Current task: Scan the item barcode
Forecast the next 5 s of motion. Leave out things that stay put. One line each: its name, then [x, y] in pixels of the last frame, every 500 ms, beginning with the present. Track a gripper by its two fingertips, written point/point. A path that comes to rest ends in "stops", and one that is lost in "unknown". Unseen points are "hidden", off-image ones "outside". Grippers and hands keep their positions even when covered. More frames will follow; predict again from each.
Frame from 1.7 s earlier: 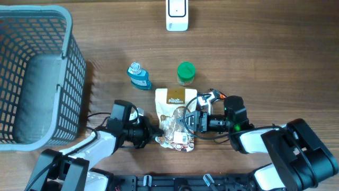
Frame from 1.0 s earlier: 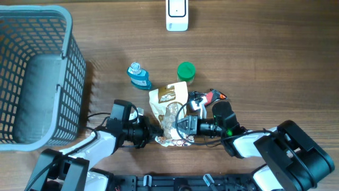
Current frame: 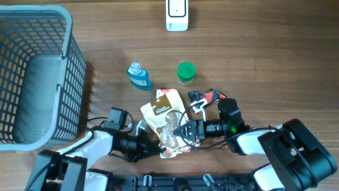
white and brown snack pouch: [169, 124] [169, 125] [169, 126] [169, 127] [172, 126] [171, 126] [171, 126] [171, 124] [175, 115] [180, 101] [186, 87]
robot's left gripper: [161, 152]/[161, 151] [147, 137]/[148, 136] [147, 143]/[154, 128] [156, 144]/[167, 129] [158, 142]/[165, 130] [158, 143]/[163, 133] [158, 143]/[164, 133] [158, 144]/[164, 133] [158, 146]/[166, 132] stops
robot's right gripper: [174, 133]/[181, 131] [176, 132]/[184, 143] [172, 128]/[182, 138] [176, 126]/[185, 129] [176, 117]/[185, 118] [172, 115]/[179, 119] [169, 125]/[173, 127] [171, 125]/[171, 125] [173, 119]/[173, 120] [175, 102]/[175, 103] [188, 85]/[188, 86]

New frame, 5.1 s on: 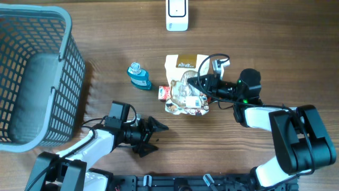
white and brown snack pouch: [187, 84] [195, 53] [202, 25] [203, 13] hidden hidden [159, 1] [156, 3] [156, 1] hidden [320, 85]
robot's right gripper: [189, 80]/[189, 81] [201, 56]/[200, 58] [214, 6]/[213, 9] [208, 11]/[208, 12] outside outside [162, 9]/[162, 7] [157, 15]/[157, 13] [157, 8]/[158, 5] outside [331, 59]/[333, 60]

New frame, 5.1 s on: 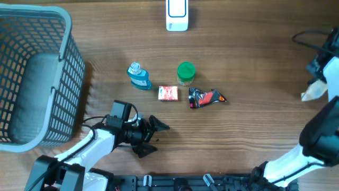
white and brown snack pouch: [320, 85] [318, 84] [316, 82] stops
black and red packet: [206, 98] [206, 98] [206, 98] [206, 98] [206, 99] [206, 100] [206, 101] [203, 101] [201, 100] [199, 96] [196, 91]
robot's right gripper: [325, 75]/[327, 76] [301, 67]/[324, 83] [221, 56]/[250, 46] [197, 100]/[210, 83] [199, 106]/[209, 93] [206, 102]/[216, 92] [207, 105]/[214, 98] [207, 103]/[213, 99] [204, 104]/[207, 102] [204, 102]/[205, 101] [199, 107]/[199, 107]

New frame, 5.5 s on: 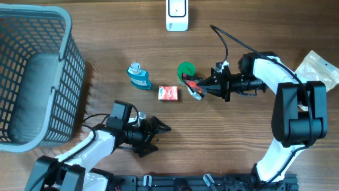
black and red packet: [193, 86] [195, 88] [215, 78] [218, 82] [220, 94] [221, 78] [212, 45] [194, 19] [183, 19] [173, 19] [163, 14]
robot's right gripper: [198, 86]/[198, 87] [199, 87]/[199, 88] [224, 75]/[224, 75] [222, 78]/[222, 78] [223, 92]/[223, 92] [223, 79]/[223, 79] [225, 37]/[225, 37] [201, 15]/[201, 15] [184, 17]/[185, 17] [170, 16]/[170, 17] [166, 12]/[166, 13]

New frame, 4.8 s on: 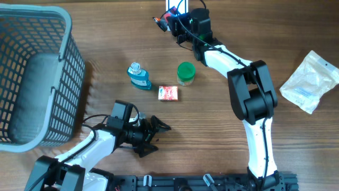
black and red packet: [166, 19] [172, 8] [240, 17] [297, 65] [294, 65] [291, 65] stops
robot's right gripper: [168, 19]/[168, 19] [161, 13]/[161, 13] [277, 14]/[277, 15] [313, 66]/[313, 67] [314, 57]/[327, 81] [208, 27]/[230, 44] [176, 57]/[178, 76] [184, 56]/[185, 77] [184, 67]/[184, 80] [182, 68]/[187, 82] [186, 64]/[193, 80]

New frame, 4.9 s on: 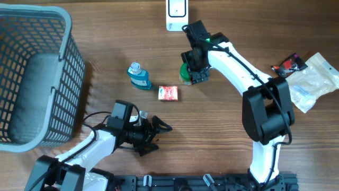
jar with green lid: [188, 74] [188, 72] [203, 74] [214, 78] [215, 79] [215, 79] [215, 79] [214, 81] [208, 86] [193, 85] [181, 38]
robot's right gripper: [186, 64]/[192, 80] [184, 63]/[192, 77] [201, 71]/[220, 75] [206, 76]/[230, 82] [204, 70]/[224, 84] [206, 75]/[224, 82] [207, 77]/[225, 81] [207, 79]/[223, 83] [200, 86]/[215, 91] [183, 81]/[195, 92] [174, 37]/[184, 44]

